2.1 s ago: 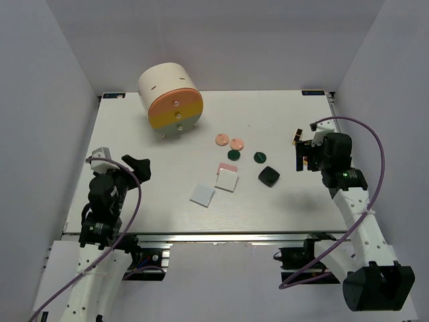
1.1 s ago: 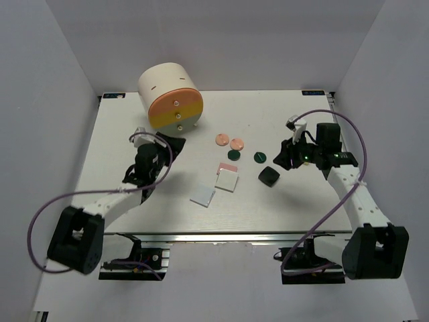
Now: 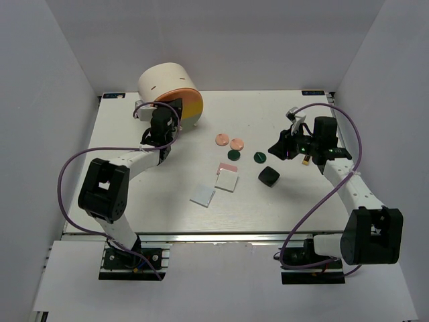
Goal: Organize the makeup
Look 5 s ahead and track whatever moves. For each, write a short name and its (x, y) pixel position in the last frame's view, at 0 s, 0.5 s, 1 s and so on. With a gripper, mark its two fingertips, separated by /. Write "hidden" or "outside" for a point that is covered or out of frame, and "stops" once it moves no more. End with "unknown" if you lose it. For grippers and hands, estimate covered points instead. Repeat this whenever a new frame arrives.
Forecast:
orange drawer: (175, 103) (175, 103) (175, 103) (178, 110) stops
dark green round puff: (260, 158) (260, 158) (260, 158) (260, 158) (260, 158) (260, 158) (260, 158) (260, 158) (243, 141) (214, 112) (189, 91)
robot's left gripper: (177, 105)/(179, 98) (174, 104)/(175, 99) (175, 105)/(176, 101) (183, 121)/(184, 117) (184, 134)/(187, 121) (175, 145)/(181, 133) (165, 167)/(173, 154) (163, 172)/(175, 159) (162, 172)/(174, 159) (160, 171)/(172, 159) (158, 172)/(170, 160)
robot's right gripper: (269, 149)/(274, 146) (269, 149)/(274, 146) (269, 150)/(274, 147) (269, 150)/(275, 146) (268, 157)/(277, 151) (265, 156)/(275, 151) (260, 156)/(269, 153) (260, 158)/(265, 155) (258, 155)/(258, 155) (225, 114)/(225, 114) (187, 91)/(187, 91)

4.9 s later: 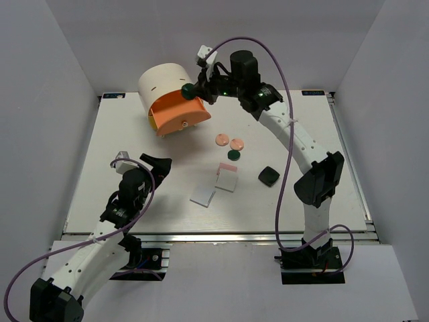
robot's left gripper: (158, 172)/(170, 160) (158, 173)/(171, 160) (160, 172)/(173, 160) (170, 163)/(180, 156) (207, 133)/(223, 131) (228, 123)/(243, 125) (223, 129)/(234, 131) (219, 132)/(228, 134) (220, 138)/(228, 140) (225, 140)/(226, 140) (225, 140)/(225, 140)
robot's right gripper: (189, 91)/(189, 91) (172, 95)/(172, 95) (175, 101)/(176, 99) (179, 97)/(181, 95) (258, 96)/(271, 86) (278, 145)/(284, 143) (276, 152)/(281, 150) (276, 154)/(281, 152) (276, 154)/(281, 152) (276, 154)/(281, 152) (277, 149)/(282, 147)

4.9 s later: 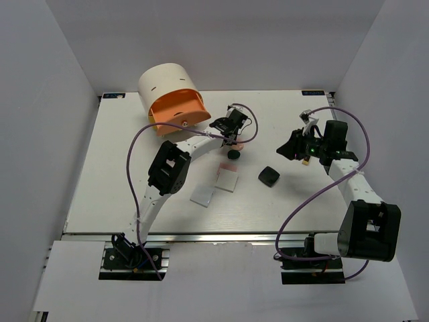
peach round puff: (237, 144) (237, 144) (237, 144) (237, 144) (237, 144) (237, 144) (237, 144) (237, 144) (236, 138) (224, 106) (194, 90)
robot's left gripper: (225, 140)/(225, 140) (228, 136)/(228, 136) (244, 105)/(244, 105) (194, 92)/(194, 92) (176, 103)/(181, 102) (170, 103)/(180, 101) (154, 111)/(173, 105) (152, 128)/(170, 120) (154, 133)/(173, 126) (161, 149)/(178, 142) (162, 157)/(179, 151)
robot's right gripper: (277, 150)/(282, 147) (278, 144)/(283, 142) (279, 143)/(284, 140) (278, 143)/(283, 140) (268, 146)/(275, 141) (253, 141)/(259, 135) (235, 140)/(244, 135) (235, 147)/(243, 142) (238, 144)/(238, 144) (228, 97)/(228, 97) (189, 93)/(189, 93)

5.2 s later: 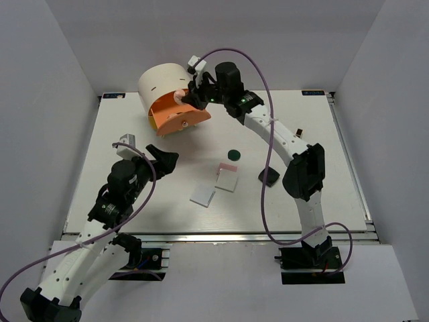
peach round puff: (180, 97) (187, 109) stops
dark green round puff: (234, 155) (234, 155) (234, 155) (234, 155) (234, 155) (234, 155) (233, 154) (235, 137) (200, 113) hidden hidden
robot's left gripper: (160, 160)/(176, 153) (162, 161)/(178, 155) (178, 153)/(194, 150) (217, 151)/(233, 151) (226, 145)/(239, 146) (226, 151)/(237, 153) (230, 154)/(232, 154) (235, 140)/(235, 140) (207, 91)/(207, 91) (171, 100)/(175, 100) (168, 100)/(181, 98)
robot's right gripper: (183, 99)/(183, 98) (181, 104)/(187, 95) (198, 88)/(206, 80) (271, 107)/(282, 101) (284, 126)/(295, 121) (283, 131)/(293, 127) (284, 131)/(294, 127) (284, 132)/(294, 128) (283, 135)/(292, 131) (278, 136)/(287, 131) (258, 140)/(263, 134)

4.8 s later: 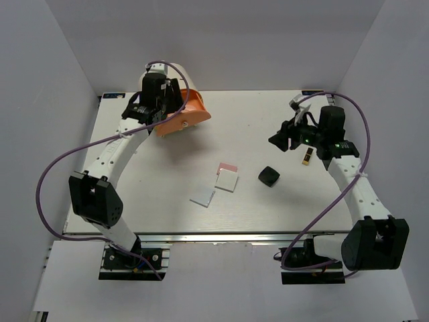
orange drawer: (179, 113) (179, 113) (179, 113) (178, 111) (177, 108) (175, 104) stops
dark green round puff: hidden hidden (161, 114) (161, 112) (159, 108) (158, 105) hidden hidden hidden hidden hidden
robot's left gripper: (166, 103)/(182, 101) (167, 97)/(167, 97) (148, 133)/(165, 129) (154, 146)/(155, 146) (162, 157)/(162, 157) (165, 161)/(165, 161) (166, 160)/(166, 160) (168, 157)/(171, 155) (172, 149)/(180, 141) (173, 126)/(180, 118) (175, 120)/(180, 113)
robot's right gripper: (268, 139)/(276, 132) (225, 140)/(225, 140) (197, 133)/(197, 133) (193, 126)/(193, 126) (187, 118)/(187, 118) (181, 109)/(181, 109) (179, 104)/(179, 104) (197, 127)/(199, 119) (245, 121)/(254, 109) (263, 134)/(272, 126) (272, 132)/(281, 125)

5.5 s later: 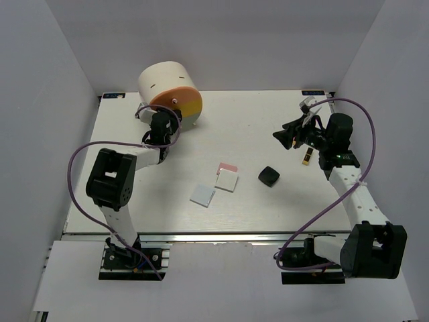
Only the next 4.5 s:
yellow drawer: (176, 113) (176, 117) (177, 122) (176, 127) stops
black and gold lipstick: (308, 156) (308, 156) (308, 156) (308, 156) (308, 156) (308, 156) (308, 156) (308, 156) (248, 131) (192, 111)
robot's left gripper: (174, 117)/(178, 110) (175, 117)/(177, 113) (181, 136)/(183, 132) (179, 144)/(186, 134) (178, 144)/(187, 135) (165, 159)/(180, 153) (155, 170)/(171, 163) (154, 169)/(170, 162) (149, 170)/(166, 161) (142, 176)/(157, 165)
robot's right gripper: (274, 132)/(282, 125) (274, 133)/(283, 125) (275, 137)/(284, 130) (275, 143)/(287, 136) (297, 143)/(307, 144) (302, 159)/(316, 162) (303, 154)/(314, 156) (305, 154)/(310, 155) (239, 113)/(242, 109) (189, 113)/(190, 107)

